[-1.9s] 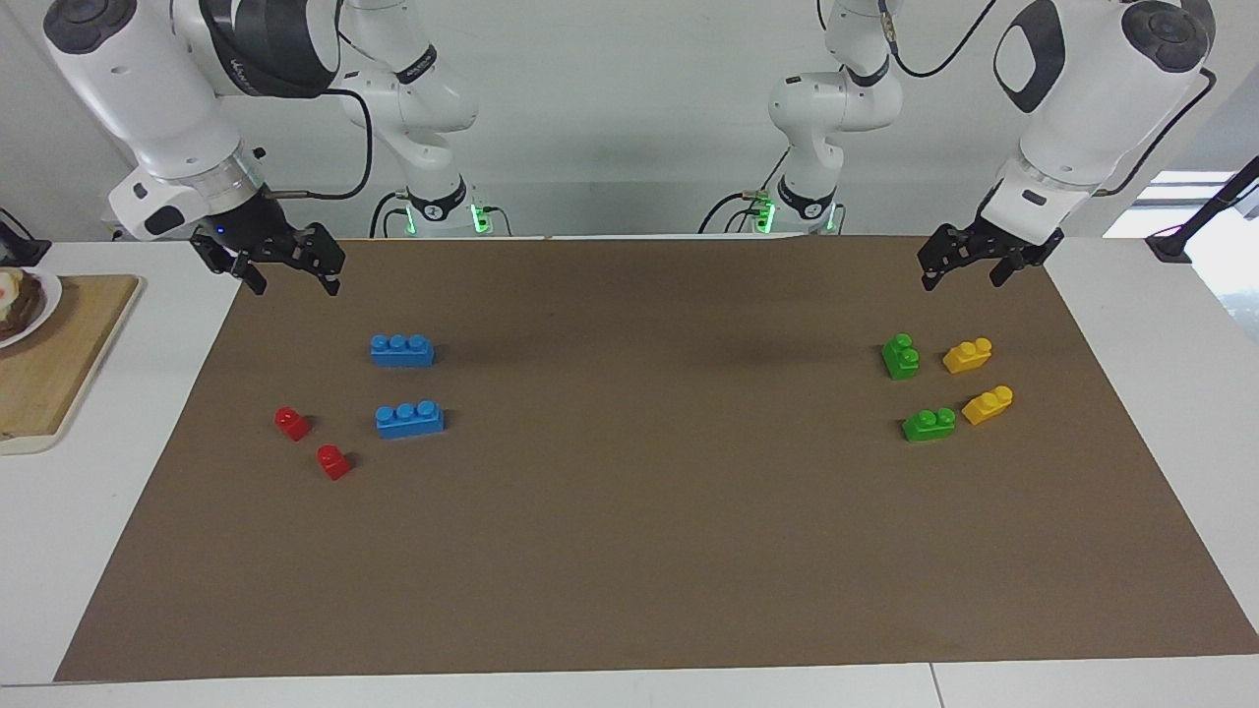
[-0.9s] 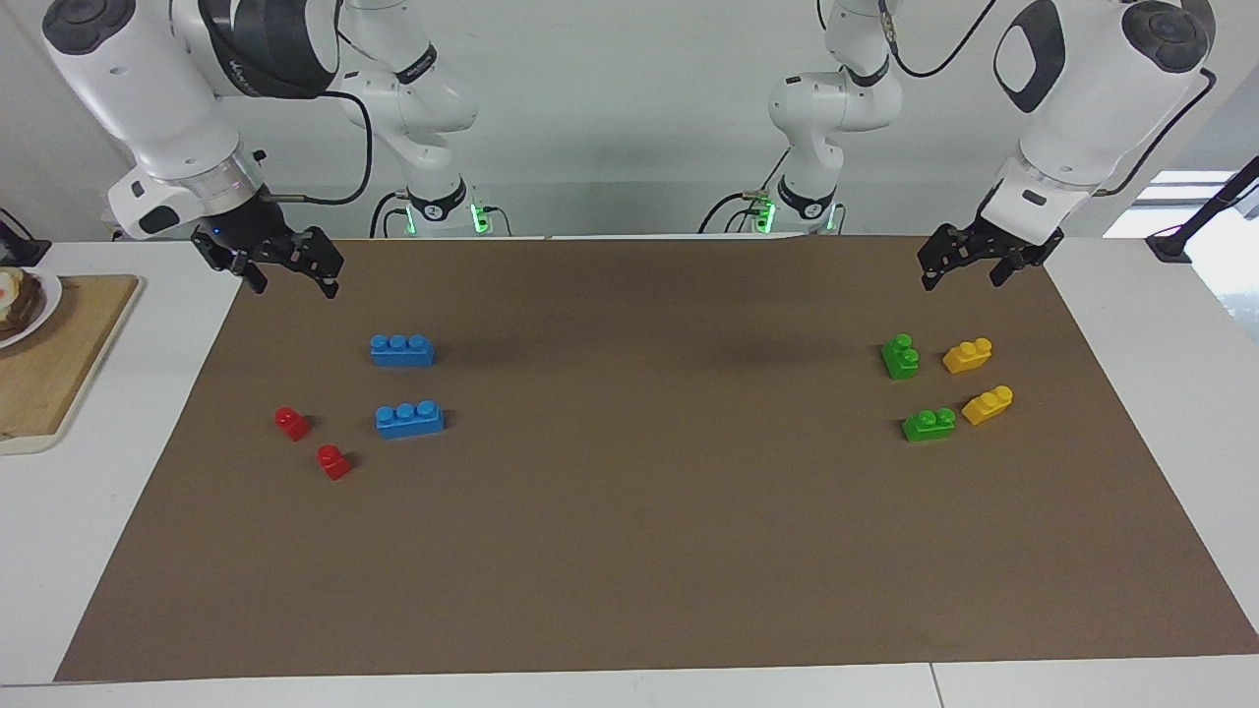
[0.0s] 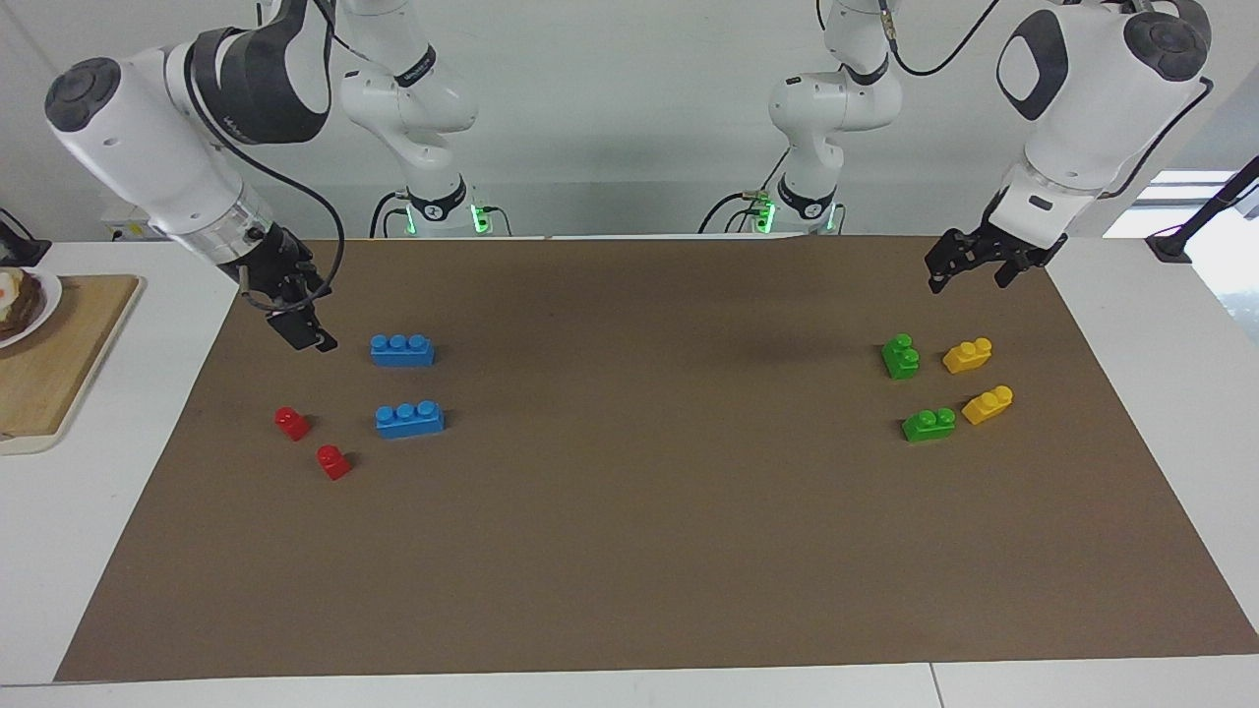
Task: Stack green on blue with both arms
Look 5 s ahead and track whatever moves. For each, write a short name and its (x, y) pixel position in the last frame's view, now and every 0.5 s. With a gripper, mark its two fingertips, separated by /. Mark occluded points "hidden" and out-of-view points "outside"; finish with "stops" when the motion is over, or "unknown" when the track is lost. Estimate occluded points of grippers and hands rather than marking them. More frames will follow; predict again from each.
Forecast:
long blue brick: (409, 419) (409, 419) (409, 419) (409, 419) (409, 419) (409, 419) (409, 419) (411, 420) (414, 425) (502, 421) (605, 399)
robot's left gripper: (937, 286)/(998, 281) (934, 319)/(989, 311) (927, 314)/(980, 306) (914, 325)/(965, 317) (905, 333)/(954, 326) (895, 352)/(943, 345) (885, 363)/(932, 356) (879, 365)/(925, 358) (878, 368)/(923, 361) (889, 370)/(905, 367) (900, 362)/(916, 357)
robot's right gripper: (325, 295)/(331, 345) (334, 347)/(331, 398) (352, 371)/(354, 420) (363, 381)/(367, 427) (371, 398)/(374, 444) (378, 404)/(382, 449) (387, 406)/(391, 451) (395, 418)/(396, 444) (398, 426)/(398, 442) (469, 428)/(467, 447) (589, 397)/(589, 415)

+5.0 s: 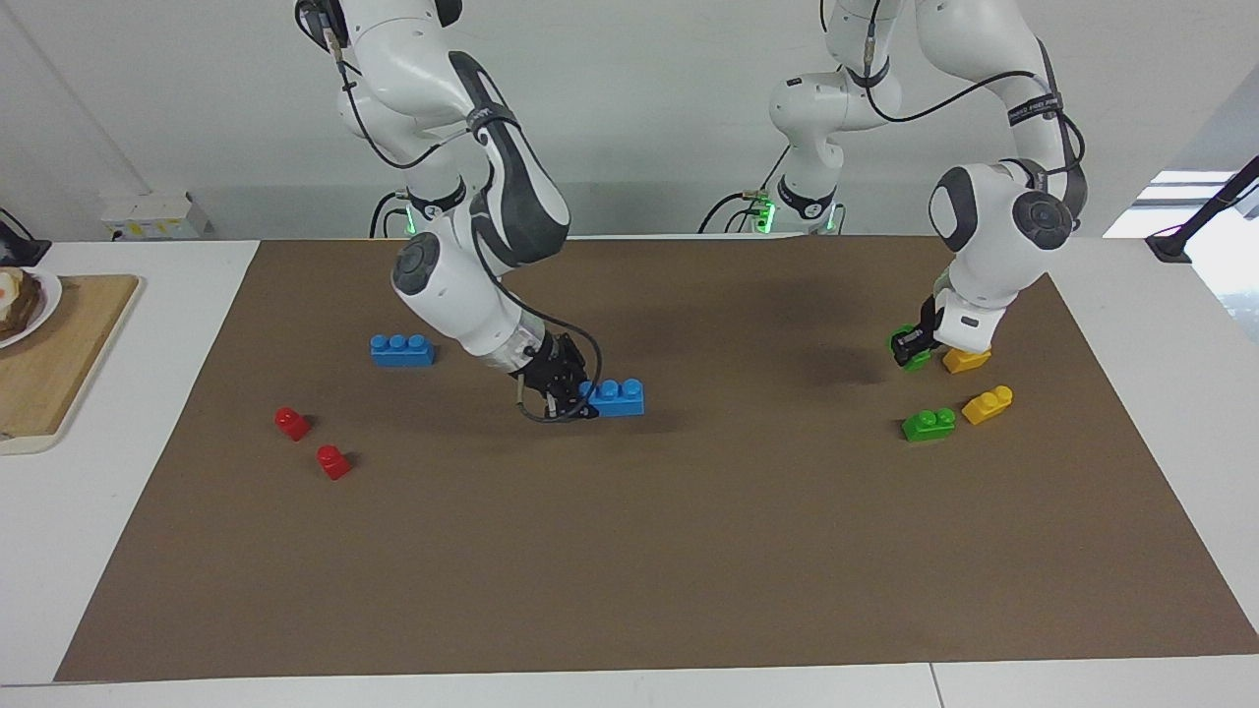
long blue brick: (612, 397) (627, 396) (641, 395) stops
green brick: (913, 348) (878, 350) (842, 352) (799, 356) (770, 365) (682, 375) (660, 385) (651, 384) stops
robot's left gripper: (901, 362)/(917, 356) (894, 361)/(906, 350) (848, 371)/(853, 354) (806, 374)/(804, 356) (770, 384)/(763, 367) (699, 388)/(691, 372) (674, 401)/(666, 383) (663, 397)/(657, 380) stops
robot's right gripper: (593, 396)/(593, 415) (625, 392)/(625, 408) stops

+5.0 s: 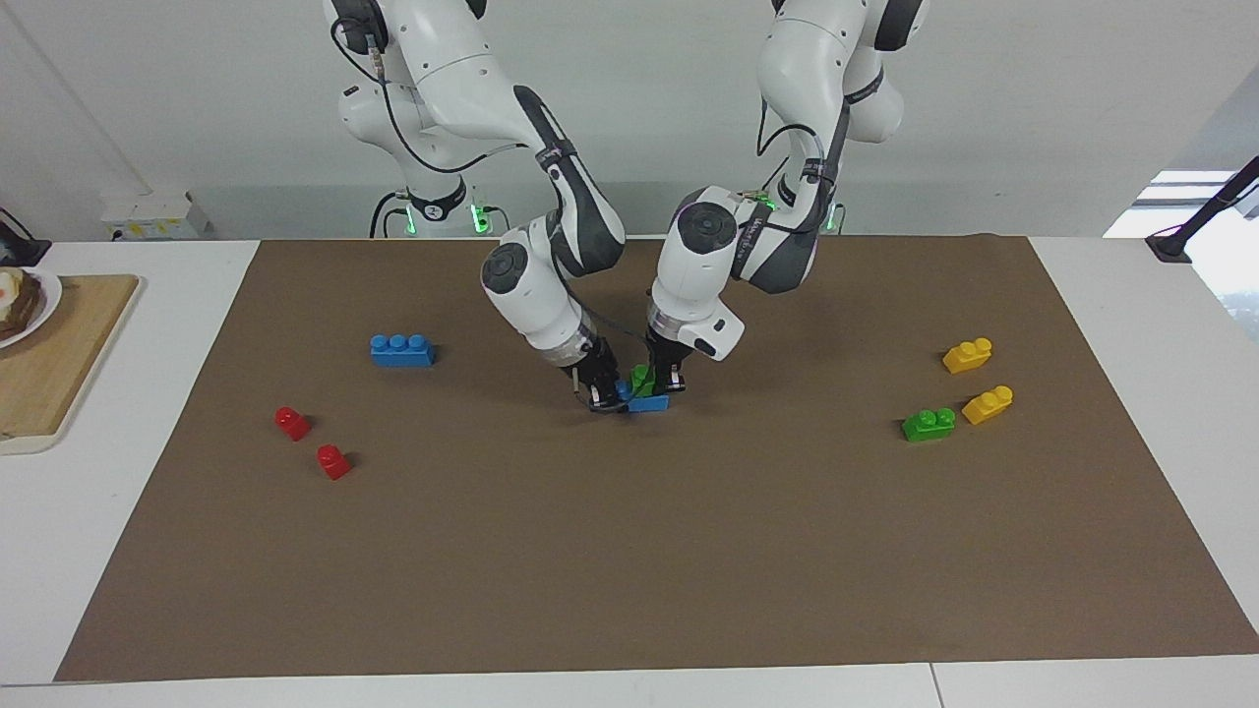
robot's left gripper: (657, 395)/(653, 378) (656, 396)/(653, 379) (656, 398)/(652, 381) (669, 412)/(661, 380) (726, 419)/(706, 373) (811, 377)/(801, 327) (936, 342)/(939, 296) (959, 310)/(997, 282) (923, 313)/(972, 292) (906, 308)/(957, 291) (924, 287)/(980, 276)
robot's right gripper: (623, 394)/(623, 410) (622, 394)/(623, 410) (622, 395)/(623, 410) (622, 395)/(623, 410) (609, 392)/(609, 426) (587, 389)/(584, 435) (528, 388)/(533, 434) (421, 381)/(454, 413) (335, 340)/(396, 348) (304, 288)/(371, 290) (288, 285)/(358, 288)

